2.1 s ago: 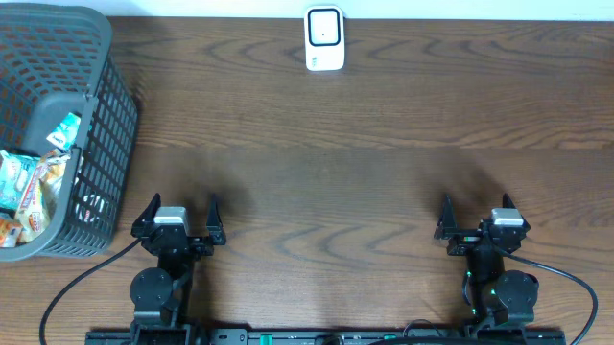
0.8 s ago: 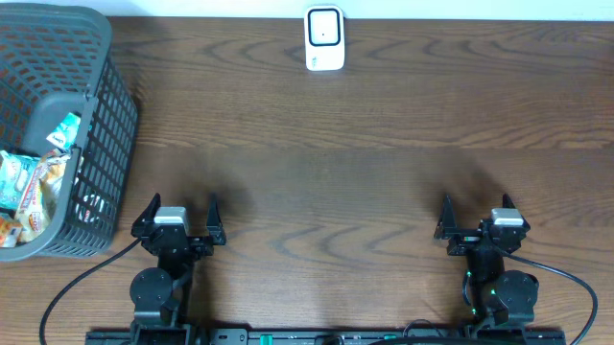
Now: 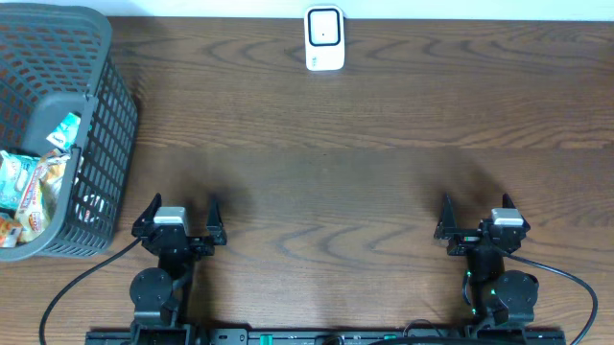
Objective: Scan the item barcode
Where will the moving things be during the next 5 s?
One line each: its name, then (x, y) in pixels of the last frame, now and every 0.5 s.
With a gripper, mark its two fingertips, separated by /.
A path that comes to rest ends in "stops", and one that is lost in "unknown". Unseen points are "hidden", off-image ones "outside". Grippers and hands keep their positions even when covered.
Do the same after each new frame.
left gripper: (158, 194)/(215, 194) (188, 195)/(228, 194) (187, 192)/(227, 193) (162, 178)/(214, 187) (124, 164)/(188, 169) (84, 148)/(157, 148) (41, 111)/(77, 107) (0, 80)/(2, 72) (1, 126)/(8, 121) (15, 154)/(59, 144) (20, 162)/(59, 152)

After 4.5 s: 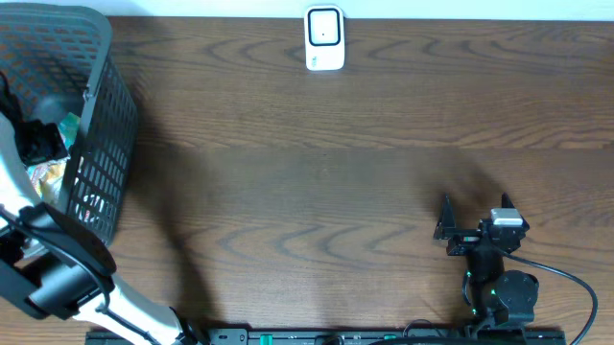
cream snack bag: (42, 195) (42, 195) (42, 195) (42, 191) (27, 124) (106, 75) (255, 63) (304, 109) (325, 127) stops
left gripper: (14, 153)/(59, 144) (20, 161)/(59, 152) (25, 170)/(59, 160) (35, 169)/(56, 162) (16, 109)/(24, 105) (83, 57)/(92, 57) (223, 31)/(236, 38) (296, 77)/(307, 81) (269, 77)/(309, 91) (271, 80)/(312, 94) (274, 83)/(316, 97)

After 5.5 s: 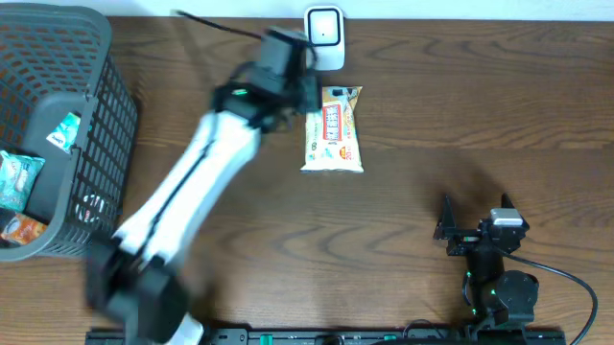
teal soft pouch: (16, 180) (16, 180) (16, 180) hidden hidden hidden hidden hidden hidden hidden (235, 24)
left gripper: (276, 86)/(319, 101) (157, 77)/(217, 93) (57, 76)/(127, 92) (28, 110)/(88, 119) (0, 144)/(50, 146) (8, 161)/(50, 160) (18, 170)/(39, 170) (21, 167)/(34, 167) (22, 114)/(34, 114) (24, 48)/(36, 48) (169, 38)/(182, 40)

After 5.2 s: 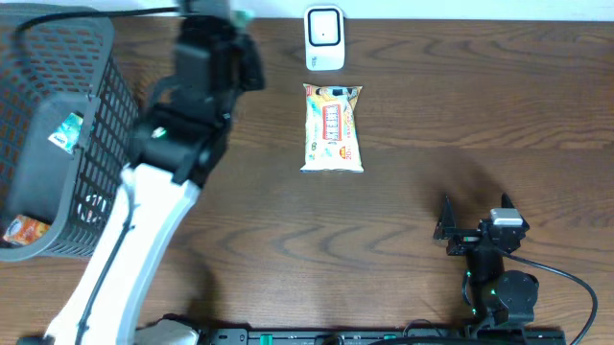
teal soft pouch: (235, 24) (282, 100) (284, 110) (281, 105) stops
small teal tissue pack: (66, 132) (66, 132) (66, 132) (66, 132) (66, 132) (66, 132) (66, 132) hidden hidden hidden (143, 50)
left gripper: (226, 34)/(240, 37) (277, 94)/(289, 98) (271, 100)/(294, 109) (164, 97)/(201, 107) (0, 117)/(38, 120) (4, 140)/(25, 141) (23, 132)/(57, 139) (41, 127)/(72, 138) (55, 123)/(74, 136) (19, 98)/(44, 102) (96, 60)/(129, 71)

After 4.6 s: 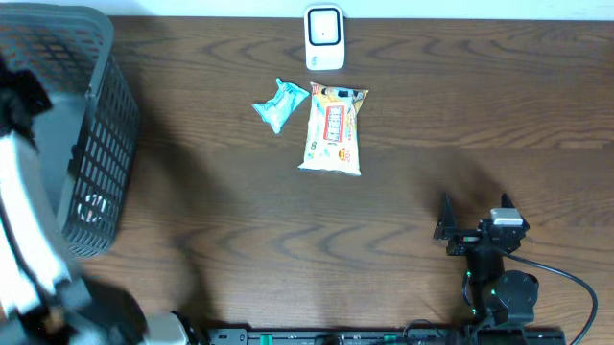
small teal tissue pack: hidden (143, 50) (202, 81) (261, 113) (274, 122) (292, 147) stops
left gripper: (10, 91)/(36, 94) (117, 53)/(152, 65) (184, 79)/(213, 89) (251, 105)/(273, 112) (248, 106)/(286, 116) (249, 106)/(288, 116) (125, 142)/(161, 143) (0, 177)/(34, 171) (8, 209)/(46, 194) (13, 228)/(42, 217) (12, 220)/(37, 209)

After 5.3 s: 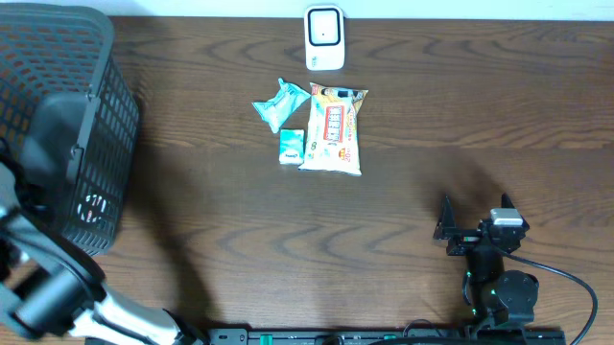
small orange pack: hidden hidden (254, 90) (261, 138) (257, 143) stops
left gripper: (11, 215)/(35, 205) (0, 101)/(21, 96) (240, 85)/(261, 93) (249, 132)/(272, 137) (225, 109)/(259, 117) (38, 112)/(69, 107) (12, 143)/(47, 136) (27, 176)/(64, 166) (43, 203)/(75, 187) (49, 207)/(74, 194) (56, 207)/(69, 199)

